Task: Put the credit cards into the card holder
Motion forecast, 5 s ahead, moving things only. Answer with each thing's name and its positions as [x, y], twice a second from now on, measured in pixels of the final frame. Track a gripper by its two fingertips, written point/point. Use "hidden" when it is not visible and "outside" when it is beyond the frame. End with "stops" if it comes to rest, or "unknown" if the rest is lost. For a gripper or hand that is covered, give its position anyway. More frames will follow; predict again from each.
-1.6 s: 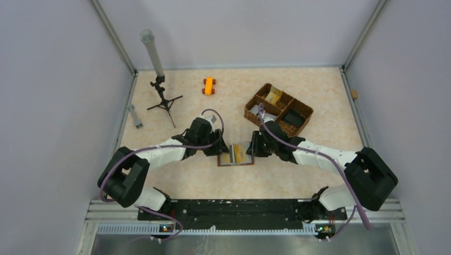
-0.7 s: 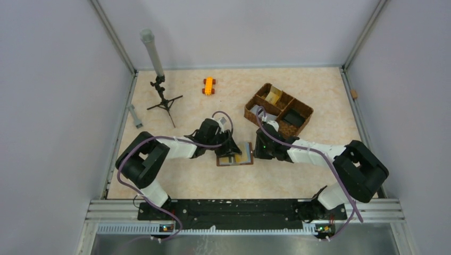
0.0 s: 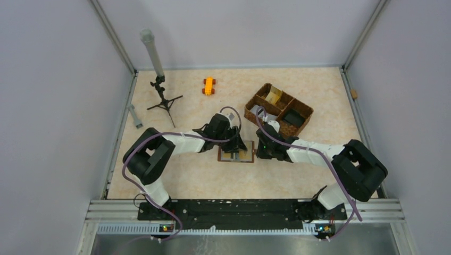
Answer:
gold credit card: [244, 151] [244, 151] [244, 151] [244, 151] [244, 151] [243, 150] [242, 148] [240, 147] [236, 147] [233, 147] [230, 148]
robot's left gripper: [241, 150]/[247, 149] [239, 150]/[249, 148] [218, 148]/[229, 146] [217, 150]/[225, 149] stops
robot's right gripper: [258, 154]/[258, 154] [258, 154]/[258, 154] [249, 150]/[252, 150] [250, 155]/[252, 155] [250, 155]/[252, 155] [248, 154]/[249, 154] [245, 152]/[246, 152] [242, 150]/[244, 150] [240, 146]/[240, 146] [239, 144]/[239, 144] [233, 147]/[239, 146]

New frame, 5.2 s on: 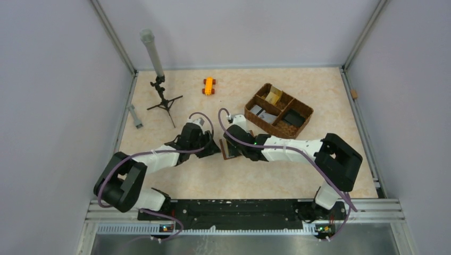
gold credit card: [273, 96] [273, 96] hidden [272, 98] [273, 99] [273, 99] [273, 99] [273, 99] [275, 97] [261, 110] [239, 138]
robot's left gripper: [213, 152]/[220, 150] [196, 151]/[211, 145] [176, 124]/[195, 120] [164, 123]/[184, 120] [163, 124]/[183, 121] [166, 125]/[186, 122] [169, 126]/[188, 123] [170, 127]/[189, 124] [172, 127]/[190, 125] [196, 130]/[210, 129] [228, 142]/[235, 149]
robot's right gripper: [229, 149]/[235, 147] [221, 150]/[233, 146] [260, 107]/[277, 101] [280, 95]/[294, 88] [277, 92]/[290, 84] [279, 92]/[289, 86] [277, 91]/[286, 85] [278, 89]/[281, 87] [277, 86]/[277, 86] [268, 88]/[268, 88] [243, 145]/[243, 145]

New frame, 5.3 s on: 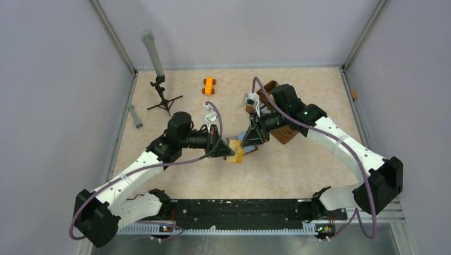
gold credit card: [235, 151] [233, 145] [238, 142] [244, 140] [246, 140] [246, 140] [246, 140] [246, 140] [247, 140] [245, 142] [242, 145]
robot's left gripper: [234, 152]/[234, 152] [232, 146]/[232, 146] [217, 147]/[229, 146] [218, 157]/[228, 153] [220, 152]/[228, 149] [221, 148]/[229, 146] [222, 146]/[227, 144] stops

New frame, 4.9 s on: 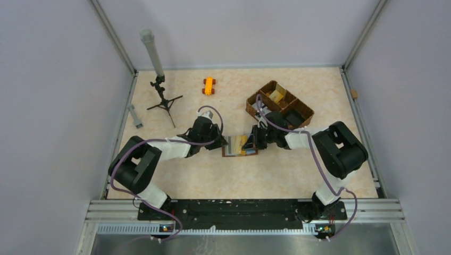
robot's right gripper: [243, 149]/[243, 149] [243, 150]/[244, 150] [244, 152]/[244, 152] [243, 153]/[243, 153] [238, 151]/[238, 151] [241, 149]/[246, 150] [240, 145]/[245, 145] [237, 144]/[242, 144] [244, 146]/[253, 147] [241, 147]/[247, 147] [236, 146]/[241, 146]

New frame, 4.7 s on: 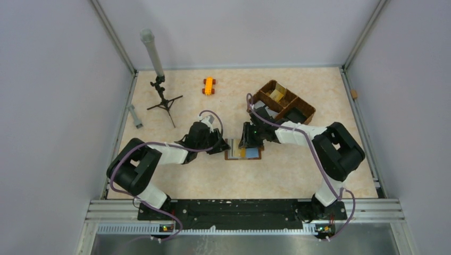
brown leather card holder: [243, 149] [243, 149] [243, 149] [243, 149] [242, 149] [238, 148] [234, 147] [238, 146] [243, 145] stops
gold credit card: [241, 149] [238, 149] [236, 149] [236, 149] [235, 148] [231, 147] [227, 146] hidden hidden hidden hidden
robot's left gripper: [226, 148]/[230, 147] [226, 149]/[230, 148] [220, 151]/[227, 149] [224, 152]/[231, 150] [226, 152]/[232, 150] [224, 152]/[230, 149] [225, 150]/[231, 148] [231, 147]/[237, 146] [237, 144]/[243, 142] [241, 145]/[246, 144] [241, 146]/[246, 144]
robot's right gripper: [240, 147]/[245, 147] [236, 146]/[241, 147] [245, 137]/[256, 138] [257, 155]/[267, 156] [256, 153]/[258, 154] [252, 152]/[253, 152] [246, 153]/[246, 153] [242, 152]/[248, 154] [248, 148]/[256, 153] [252, 143]/[260, 149] [250, 148]/[256, 151]

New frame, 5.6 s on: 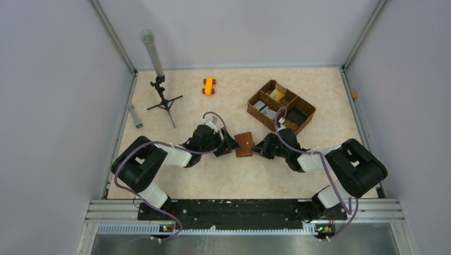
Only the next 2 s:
robot's left gripper: [233, 150]/[241, 146] [238, 152]/[243, 148] [238, 151]/[240, 148] [239, 139]/[239, 139] [233, 147]/[233, 147]
robot's right gripper: [251, 149]/[251, 149] [250, 152]/[250, 152] [247, 150]/[247, 150] [244, 134]/[252, 136] [247, 132]/[252, 127]

